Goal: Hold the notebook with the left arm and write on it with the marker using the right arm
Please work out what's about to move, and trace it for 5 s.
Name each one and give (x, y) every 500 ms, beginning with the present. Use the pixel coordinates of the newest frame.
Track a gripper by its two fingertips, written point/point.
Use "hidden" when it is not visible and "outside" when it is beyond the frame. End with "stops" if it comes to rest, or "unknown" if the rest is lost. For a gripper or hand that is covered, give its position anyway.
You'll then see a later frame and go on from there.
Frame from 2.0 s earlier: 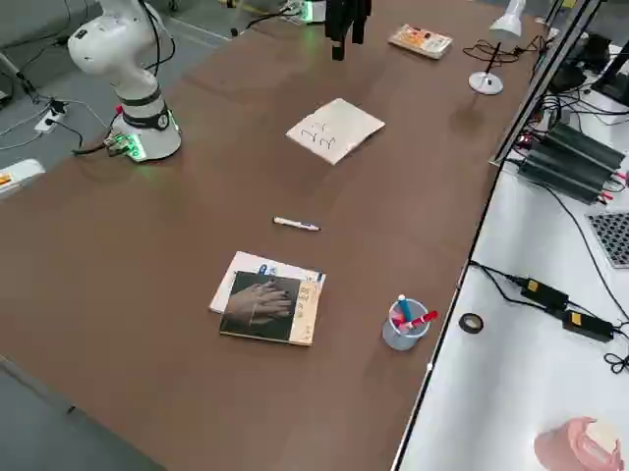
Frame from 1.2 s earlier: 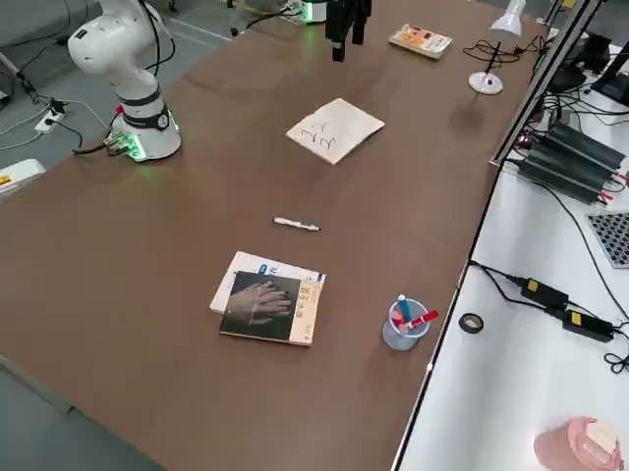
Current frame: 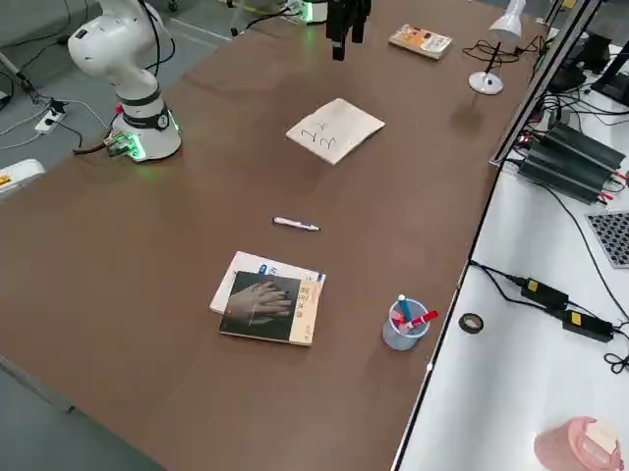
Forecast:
right gripper: (341, 50)/(358, 42) (341, 50)/(357, 42) (340, 50)/(357, 42) (341, 50)/(357, 42) (343, 55)/(358, 47) (341, 80)/(354, 69) (345, 90)/(358, 78) (349, 99)/(362, 87) (355, 106)/(368, 94) (364, 109)/(375, 97) (363, 111)/(375, 99)

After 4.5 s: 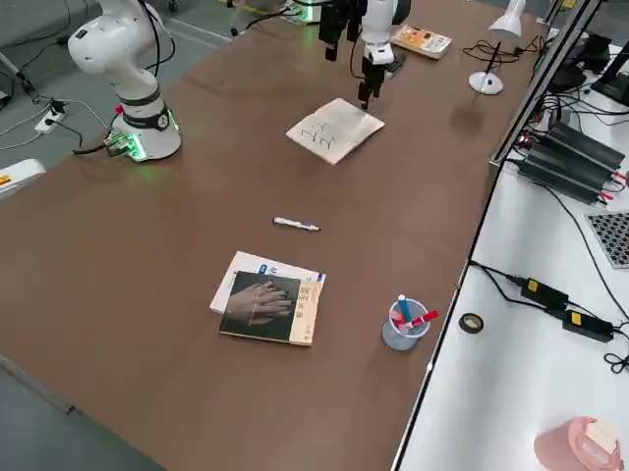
left gripper: (331, 60)/(334, 46) (331, 60)/(334, 47) (330, 61)/(333, 47) (330, 61)/(333, 48) (330, 62)/(333, 49) (329, 63)/(332, 49) (326, 70)/(329, 56) (322, 82)/(325, 68) (317, 94)/(321, 79) (324, 133)/(330, 121) (334, 180)/(342, 171)

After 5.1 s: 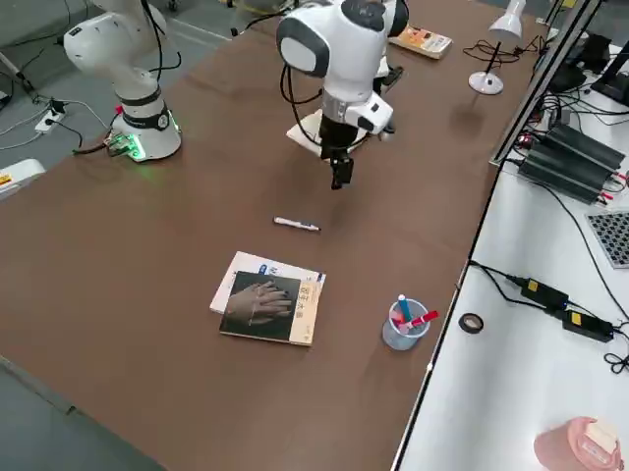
left gripper: (336, 189)/(345, 181) (327, 208)/(331, 195) (317, 220)/(319, 206) (307, 224)/(308, 209) (298, 228)/(299, 213) (294, 234)/(296, 218) (291, 238)/(294, 222) stops

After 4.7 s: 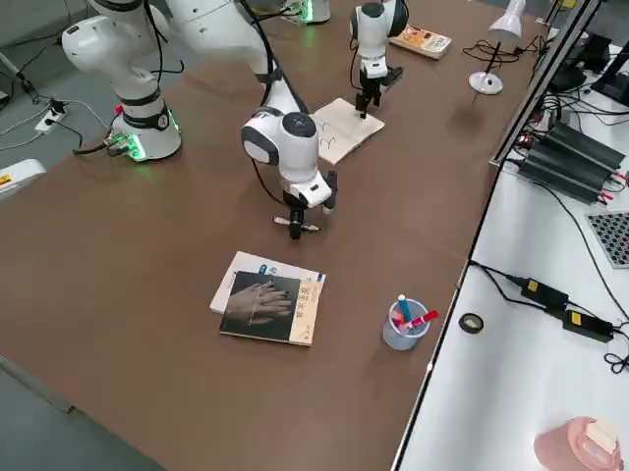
white marker pen: (297, 224) (296, 225) (295, 227) (297, 224) (307, 202) (316, 180) hidden hidden hidden (352, 111) (345, 110)
left gripper: (295, 238)/(297, 223) (296, 237)/(298, 224) (298, 235)/(299, 226) (300, 229)/(301, 222) (306, 207)/(307, 201) (311, 185)/(314, 179) (325, 153)/(327, 148) (344, 114)/(345, 109) (349, 112)/(347, 107) (354, 109)/(349, 105) (349, 107)/(344, 103)

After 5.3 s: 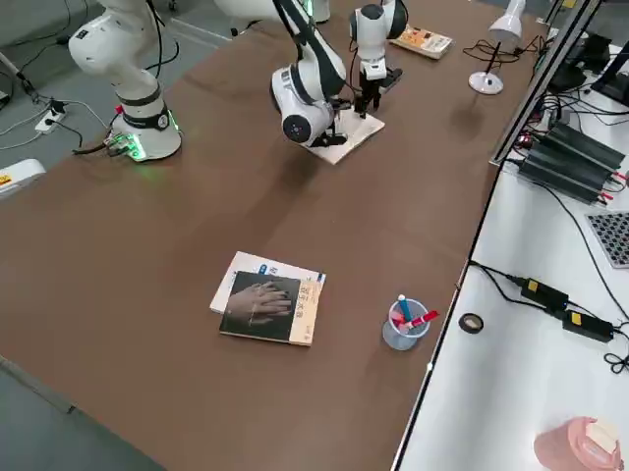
white marker pen: (340, 109) (330, 112) (321, 115) (316, 117) (311, 119) (307, 121) stops
left gripper: (345, 106)/(339, 102) (334, 109)/(328, 105) (325, 112)/(319, 108) (320, 114)/(314, 110) (315, 116)/(309, 112) (311, 118)/(305, 115) stops

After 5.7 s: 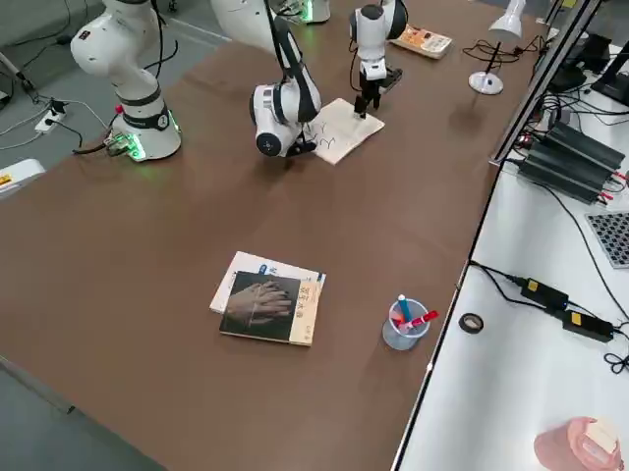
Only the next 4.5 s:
white marker pen: (306, 121) (307, 120) (309, 120) (312, 121) (315, 123) (315, 125) (316, 128) (316, 128) (318, 125) (320, 122)
left gripper: (310, 118)/(304, 115) (311, 117)/(305, 114) (313, 117)/(307, 114) (316, 118)/(310, 115) (319, 120)/(313, 117) (319, 122)/(313, 119) (319, 125)/(313, 122) (320, 125)/(314, 122) (322, 122)/(316, 119) (324, 119)/(318, 116)

